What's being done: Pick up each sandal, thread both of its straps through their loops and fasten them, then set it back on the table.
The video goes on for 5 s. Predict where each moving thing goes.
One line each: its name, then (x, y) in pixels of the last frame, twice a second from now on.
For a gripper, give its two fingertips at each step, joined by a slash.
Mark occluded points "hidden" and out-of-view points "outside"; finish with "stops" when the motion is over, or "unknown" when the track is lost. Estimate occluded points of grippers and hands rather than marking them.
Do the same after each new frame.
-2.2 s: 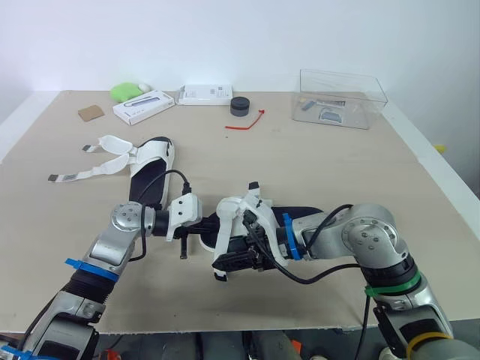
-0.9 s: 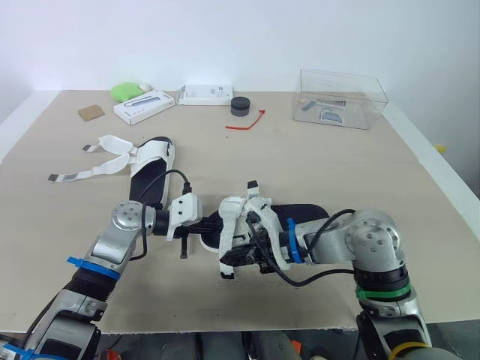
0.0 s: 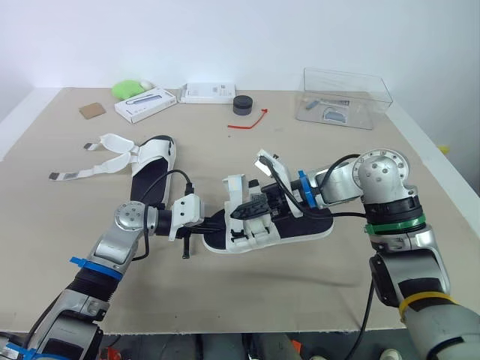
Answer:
right gripper: (230, 215)/(233, 214) (231, 216)/(234, 215) (231, 215)/(234, 214) (231, 210)/(234, 209) (235, 216)/(238, 215) (240, 219)/(242, 218) (237, 223)/(239, 221) stops

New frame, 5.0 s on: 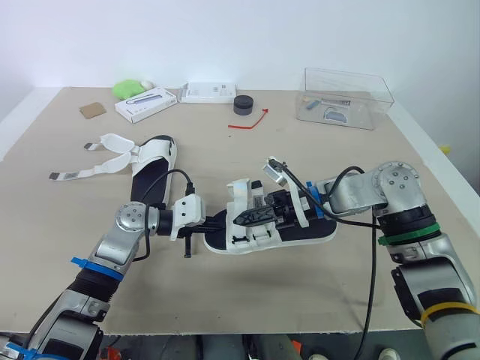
right gripper: (233, 222)/(236, 220) (234, 220)/(237, 219) (235, 221)/(238, 220) (235, 221)/(238, 220) (241, 225)/(243, 223) (238, 226)/(240, 223) (235, 236)/(240, 225) (232, 245)/(241, 227) (238, 258)/(247, 226) (249, 283)/(254, 249) (232, 265)/(247, 238)

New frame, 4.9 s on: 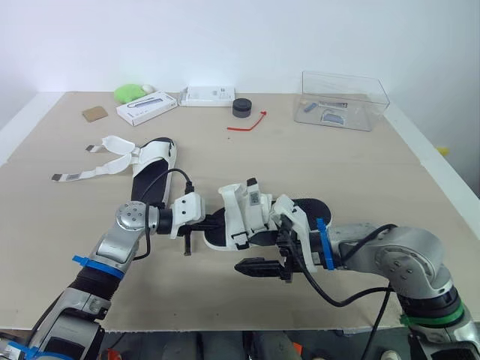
right gripper: (234, 267)/(247, 239) (233, 256)/(244, 240) (245, 262)/(248, 258) (262, 297)/(265, 292) (273, 316)/(274, 281) (251, 214)/(259, 252) (234, 233)/(252, 257) (230, 243)/(251, 265) (234, 259)/(241, 266) (223, 226)/(224, 229) (228, 203)/(229, 200)

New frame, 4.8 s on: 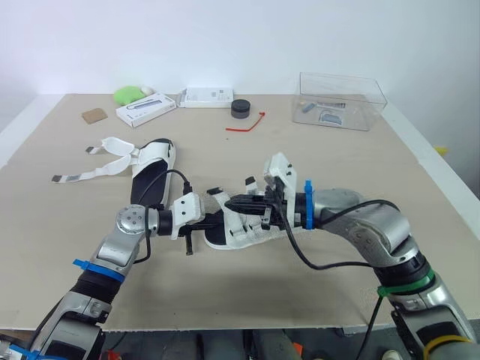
white sandal with black insole: (265, 218) (265, 214) (265, 215) (262, 215) (259, 215) (256, 215) (249, 215) (266, 198) (299, 174) (312, 174) (314, 174)
left gripper: (235, 221)/(235, 225) (237, 220)/(237, 223) (237, 220)/(237, 224) (227, 220)/(228, 235) (218, 219)/(220, 246) (208, 219)/(211, 257) (210, 213)/(216, 252) (211, 207)/(220, 244) (219, 203)/(230, 238) (210, 199)/(225, 230) (176, 186)/(202, 206)
right gripper: (224, 205)/(226, 202) (233, 200)/(235, 198) (221, 185)/(235, 158) (234, 190)/(243, 164) (248, 195)/(250, 170) (262, 200)/(257, 176) (253, 199)/(249, 191) (271, 183)/(272, 180) (307, 166)/(309, 164) (307, 175)/(308, 168) (276, 193)/(275, 173)

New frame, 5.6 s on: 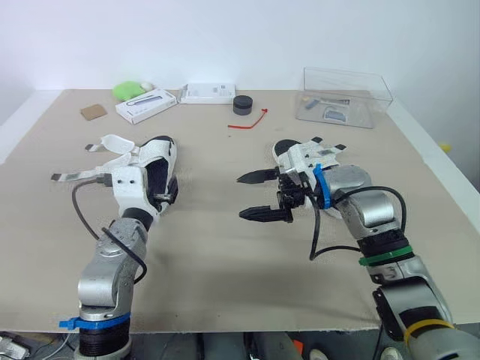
white sandal with black insole: (151, 174) (151, 173) (151, 173) (168, 176) (198, 224) (201, 238) stops
left gripper: (135, 170)/(174, 178) (139, 165)/(174, 171) (146, 161)/(169, 165) (170, 164)/(187, 170) (204, 215)/(212, 240) (206, 232)/(210, 260) (200, 233)/(203, 257) (192, 211)/(202, 229) (185, 189)/(200, 201) (185, 180)/(202, 186) (192, 180)/(207, 179)
right gripper: (239, 214)/(236, 180) (234, 208)/(233, 174) (230, 206)/(232, 172) (234, 205)/(235, 171) (238, 213)/(243, 177) (241, 216)/(245, 180) (243, 218)/(245, 185) (240, 227)/(242, 206) (238, 236)/(238, 227) (237, 240)/(237, 236) (237, 240)/(237, 236)

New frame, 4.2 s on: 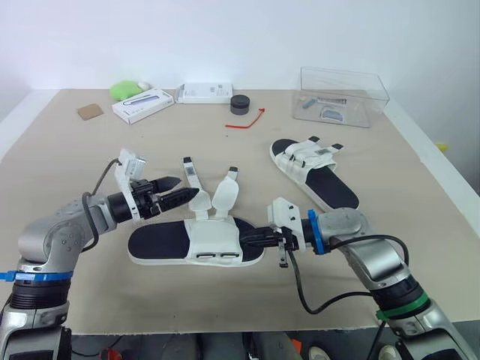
left gripper: (181, 180)/(199, 190) (188, 180)/(204, 183) (195, 180)/(210, 176) (201, 180)/(215, 169) (205, 169)/(213, 159) (209, 168)/(211, 166) (224, 189)/(224, 192) (217, 221)/(220, 219) (197, 214)/(196, 240) (185, 233)/(186, 272) (196, 271)/(204, 297)

